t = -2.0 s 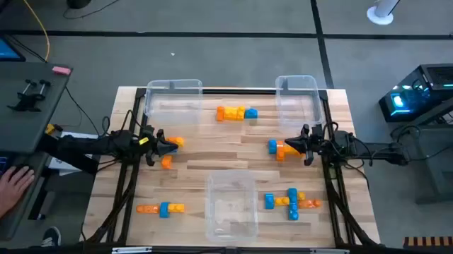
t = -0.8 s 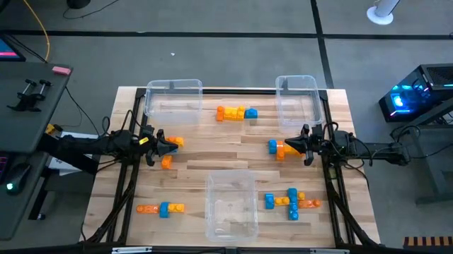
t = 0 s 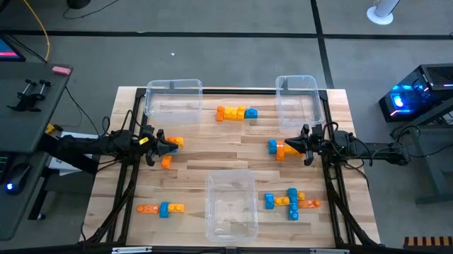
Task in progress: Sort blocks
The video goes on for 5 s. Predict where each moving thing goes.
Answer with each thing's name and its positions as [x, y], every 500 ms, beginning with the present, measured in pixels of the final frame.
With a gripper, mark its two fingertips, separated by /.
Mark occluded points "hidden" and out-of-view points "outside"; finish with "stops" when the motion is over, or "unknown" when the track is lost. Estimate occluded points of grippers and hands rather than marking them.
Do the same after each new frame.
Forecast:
long orange block: [309, 204] [309, 204] [309, 204] [309, 204] [309, 204] [309, 204] hidden hidden hidden hidden [293, 138]
small yellow block: [301, 195] [301, 195] [301, 195] [301, 195] [301, 195] hidden hidden hidden hidden hidden [299, 179]
robot's right gripper: [284, 141]/[284, 141] [284, 141]/[284, 141] [285, 137]/[285, 137] [316, 122]/[316, 122] [319, 182]/[319, 179] [323, 222]/[324, 217] [313, 217]/[315, 206] [309, 207]/[311, 194] [310, 209]/[311, 196] [322, 206]/[322, 199] [294, 171]/[297, 165]

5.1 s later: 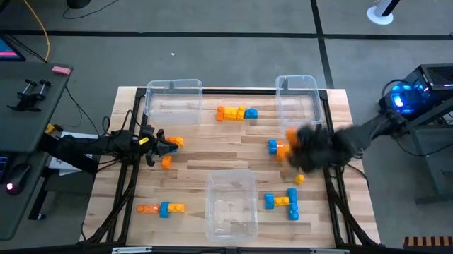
long orange block: [293, 138] hidden [290, 109] [290, 109] [290, 109] [290, 109] [290, 109] [290, 109] hidden hidden [290, 109]
long orange block: [280, 150] [280, 150] [280, 150] hidden [280, 150] [280, 153] hidden hidden [299, 98] [299, 102] [300, 107]
robot's right gripper: [291, 142]/[296, 138] [299, 100]/[307, 99] [270, 99]/[281, 97] [275, 151]/[290, 150] [274, 153]/[288, 151] [277, 156]/[290, 155] [277, 156]/[287, 157] [280, 166]/[286, 165] [295, 115]/[302, 115] [300, 100]/[308, 100] [276, 88]/[287, 86]

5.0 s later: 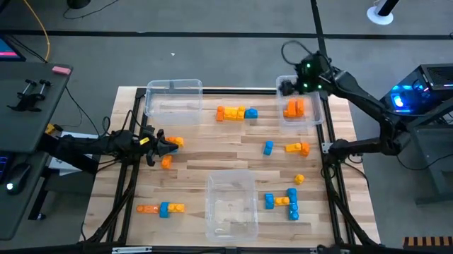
small orange block: [166, 162] [166, 162] [166, 162] hidden hidden hidden hidden [211, 131] [243, 108] [282, 101] [292, 119]
robot's left gripper: [178, 148]/[178, 148] [178, 143]/[178, 143] [158, 112]/[158, 112] [174, 136]/[175, 138] [157, 163]/[166, 167] [158, 164]/[169, 165] [166, 166]/[171, 167] [196, 158]/[198, 159] [247, 106]/[248, 110] [284, 98]/[285, 102] [290, 96]/[292, 103]
robot's right gripper: [276, 88]/[287, 86] [236, 95]/[245, 88] [225, 83]/[232, 75] [227, 78]/[235, 69] [237, 92]/[245, 82] [240, 88]/[248, 78] [240, 88]/[248, 78] [250, 89]/[254, 79] [255, 81]/[262, 71] [254, 68]/[263, 58] [253, 64]/[262, 53]

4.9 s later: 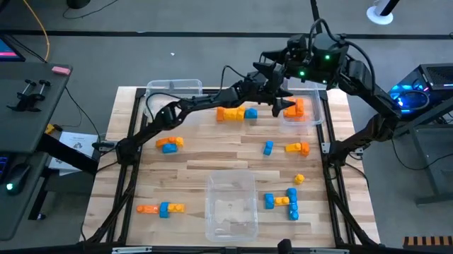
robot's left gripper: [292, 95]/[295, 103] [251, 107]/[252, 116] [193, 135]/[198, 143] [166, 130]/[171, 139] [169, 133]/[171, 140] [169, 133]/[172, 140] [164, 134]/[167, 143] [167, 132]/[170, 142] [168, 134]/[169, 139] [170, 132]/[170, 132] [170, 135]/[170, 135]

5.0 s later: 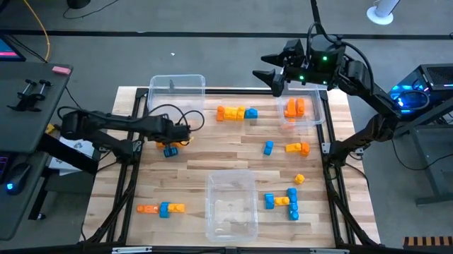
long orange block: [166, 144] [171, 147] [171, 147] [171, 146] [171, 146] [173, 147] [176, 147] [180, 143] hidden hidden hidden
rounded blue block: [171, 152] [170, 155] [169, 156] [168, 157] stops
robot's left gripper: [170, 135]/[170, 135] [171, 142]/[171, 142] [173, 144]/[173, 144] [170, 144]/[174, 153] [166, 145]/[171, 155] [165, 147]/[170, 157] [170, 147]/[174, 154] [177, 144]/[182, 151] [176, 145]/[180, 151] [172, 147]/[174, 149] [241, 123]/[242, 125]

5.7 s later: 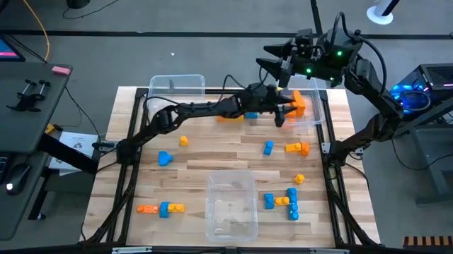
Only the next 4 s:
long orange block: [298, 101] [293, 102] [288, 104] [284, 104] [284, 104] [284, 104] [284, 104] hidden [284, 104]
slim orange block: [148, 209] [148, 209] [148, 209] [148, 209] [148, 209] [149, 210] [152, 200] [184, 158] [224, 119]
robot's left gripper: [294, 101]/[297, 107] [269, 108]/[270, 116] [237, 133]/[239, 144] [161, 173]/[160, 186] [152, 198]/[149, 210] [153, 203]/[152, 215] [149, 211]/[149, 216] [185, 149]/[188, 153] [251, 104]/[253, 107]
robot's right gripper: [257, 59]/[264, 48] [258, 65]/[263, 50] [268, 81]/[272, 64] [260, 86]/[264, 73] [246, 94]/[251, 82] [246, 95]/[251, 81] [250, 95]/[255, 80] [262, 91]/[265, 74] [261, 66]/[267, 48]

